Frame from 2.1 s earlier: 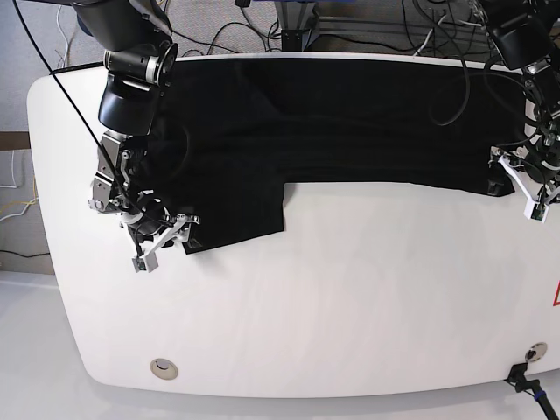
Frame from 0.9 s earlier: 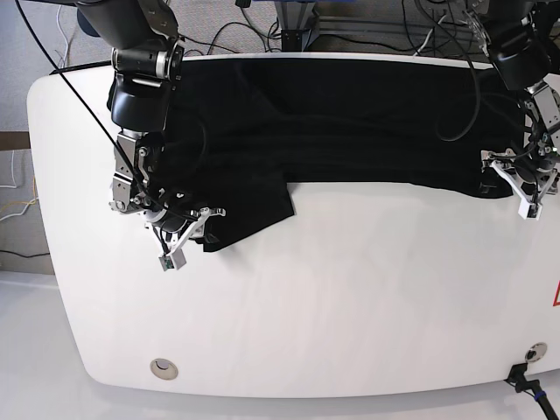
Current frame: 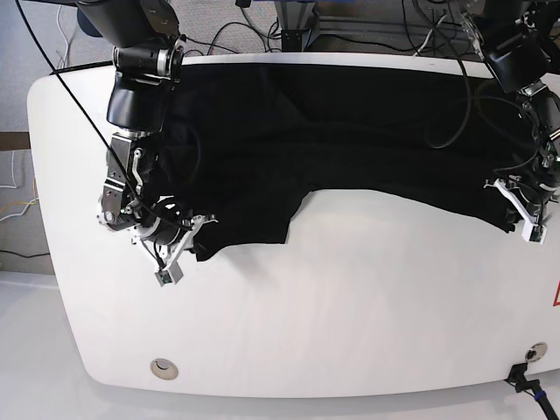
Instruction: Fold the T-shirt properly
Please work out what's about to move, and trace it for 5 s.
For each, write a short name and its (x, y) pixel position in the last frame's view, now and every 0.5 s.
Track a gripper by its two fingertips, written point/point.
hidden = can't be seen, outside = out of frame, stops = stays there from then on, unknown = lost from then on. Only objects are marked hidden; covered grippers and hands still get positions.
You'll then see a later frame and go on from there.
black T-shirt: (326, 144) (335, 164) (340, 178) (339, 174) (336, 153) (333, 142) (337, 134) (338, 130) stops
robot's left gripper: (510, 225)/(509, 225) (525, 255)/(523, 255) (535, 275)/(534, 275) (536, 269)/(534, 269) (524, 220)/(523, 220) (525, 204)/(523, 204) (543, 196)/(541, 195) (543, 185)/(542, 184) outside/(527, 148) outside/(537, 195) (542, 187)/(504, 163)
robot's right gripper: (202, 255)/(201, 255) (190, 302)/(189, 302) (177, 327)/(175, 327) (174, 293)/(173, 293) (182, 243)/(181, 243) (204, 186)/(203, 186) (189, 178)/(188, 178) (194, 155)/(192, 156) (208, 141)/(174, 155) (197, 150)/(163, 164) (222, 185)/(188, 196)

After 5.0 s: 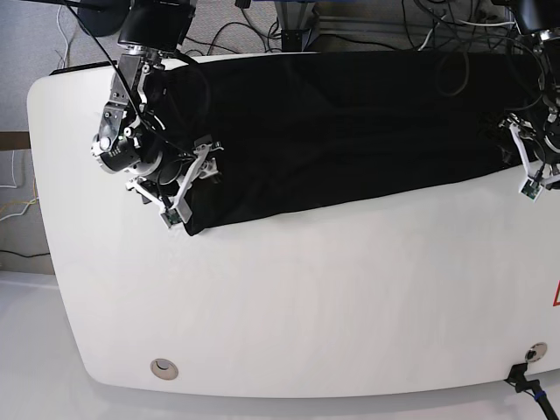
black T-shirt: (339, 128) (339, 128) (348, 123) (351, 121) (351, 120) (353, 119) (361, 114) (369, 108) stops
robot's left gripper: (542, 187)/(504, 163) (530, 150)/(494, 125) (530, 151)/(494, 126) (526, 157)/(491, 132) (527, 157)/(491, 132) (527, 162)/(491, 137) (514, 165)/(479, 138) (514, 163)/(479, 136) (515, 163)/(481, 137) (515, 162)/(480, 136) (510, 165)/(475, 140)
robot's right gripper: (222, 185)/(188, 196) (253, 156)/(226, 166) (259, 130)/(246, 135) (272, 98)/(262, 105) (264, 157)/(254, 164) (252, 155)/(233, 165) (307, 119)/(285, 135) (305, 117)/(303, 118) (283, 72)/(278, 79) (283, 89)/(279, 97) (277, 133)/(277, 133)

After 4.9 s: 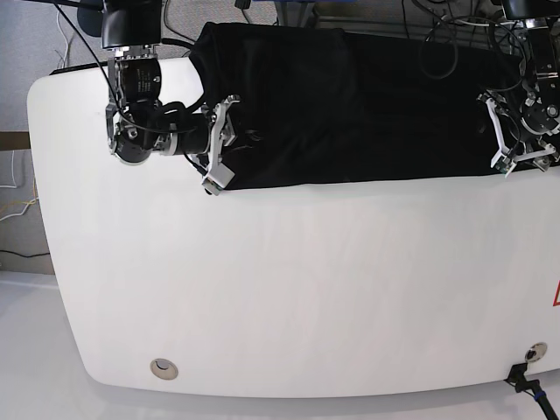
black T-shirt: (369, 108) (369, 108) (361, 122) (348, 136) (336, 151) (326, 163) (326, 163) (327, 163) (327, 163) (334, 166) (320, 169)
robot's left gripper: (514, 163)/(479, 136) (490, 147)/(490, 147) (479, 153)/(479, 152) (443, 181)/(442, 180) (467, 190)/(467, 190) (558, 171)/(528, 169) outside/(537, 153) (549, 147)/(521, 148) (532, 155)/(504, 155) (519, 152)/(515, 152) (449, 174)/(445, 172)
robot's right gripper: (274, 137)/(271, 140) (258, 119)/(258, 119) (235, 144)/(235, 144) (199, 179)/(199, 179) (195, 185)/(195, 185) (201, 186)/(200, 187) (202, 187)/(201, 187) (202, 187)/(202, 187) (208, 187)/(208, 187) (208, 187)/(208, 187) (218, 186)/(218, 186)

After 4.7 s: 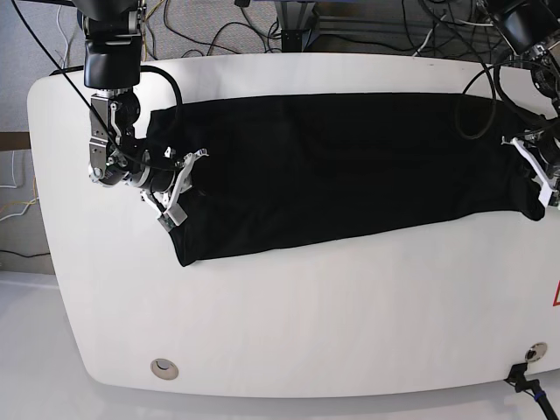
black T-shirt: (336, 167) (309, 171) (300, 171) (298, 171) (297, 171) (298, 171) (298, 171) (298, 171) (298, 171) (286, 173) (270, 177)
robot's left gripper: (518, 176)/(514, 175) (402, 177)/(398, 175) (363, 199)/(359, 197) (347, 198)/(336, 190) (326, 216)/(292, 182) (391, 204)/(391, 204) (376, 168)/(376, 168) (338, 161)/(338, 161) (327, 180)/(327, 180) (428, 190)/(428, 190) (450, 191)/(437, 184)
robot's right gripper: (209, 187)/(209, 187) (221, 186)/(221, 186) (222, 186)/(222, 186) (222, 186)/(222, 186) (223, 186)/(223, 186) (223, 186)/(223, 186) (224, 186)/(224, 186) (224, 186)/(224, 186) (224, 186)/(224, 186) (209, 185)/(209, 185) (180, 188)/(180, 188)

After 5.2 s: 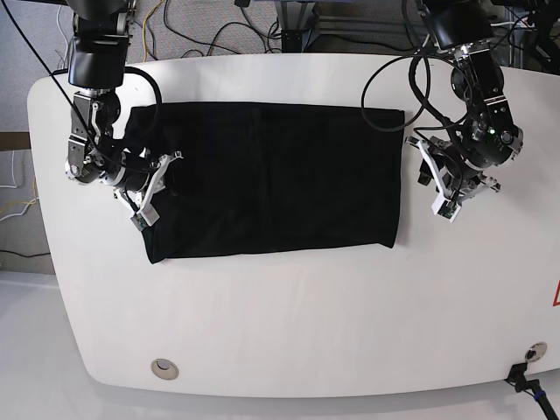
black T-shirt: (265, 178) (266, 177) (266, 175) (266, 174) (267, 173) (255, 172) (257, 174) (285, 178) (301, 179) (309, 177) (313, 177)
robot's left gripper: (434, 193)/(421, 187) (398, 194)/(398, 194) (397, 191)/(397, 191) (403, 186)/(403, 186) (405, 185)/(404, 185) (404, 185)/(404, 185) (364, 179)/(364, 179) (353, 178)/(353, 178) (354, 180)/(354, 180) (392, 205)/(392, 204) (414, 205)/(413, 205)
robot's right gripper: (181, 188)/(181, 188) (184, 189)/(184, 189) (163, 219)/(136, 226) (137, 189)/(117, 180) (181, 191)/(162, 184) (191, 173)/(189, 173) (193, 200)/(191, 200) (285, 196)/(282, 197) (352, 178)/(325, 197) (390, 191)/(365, 220) (290, 226)/(260, 242)

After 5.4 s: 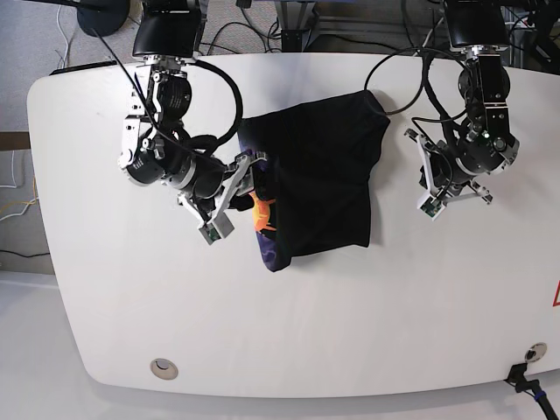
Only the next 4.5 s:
black T-shirt: (313, 177) (313, 177) (313, 177) (316, 178) (328, 181) (336, 184) (336, 184) (333, 198) (338, 203) (338, 203)
robot's left gripper: (420, 190)/(420, 190) (418, 187)/(418, 187) (419, 186)/(419, 186) (425, 187)/(424, 187) (429, 189)/(429, 188) (402, 199)/(402, 198) (341, 161)/(341, 161) (360, 176)/(359, 176) (385, 231)/(385, 231) (372, 167)/(372, 167)
robot's right gripper: (279, 196)/(256, 205) (299, 181)/(273, 191) (300, 179)/(290, 183) (344, 214)/(342, 216) (404, 252)/(391, 263) (373, 257)/(349, 275) (341, 266)/(340, 267) (290, 230)/(289, 230) (275, 181)/(273, 182) (273, 266)/(272, 267)

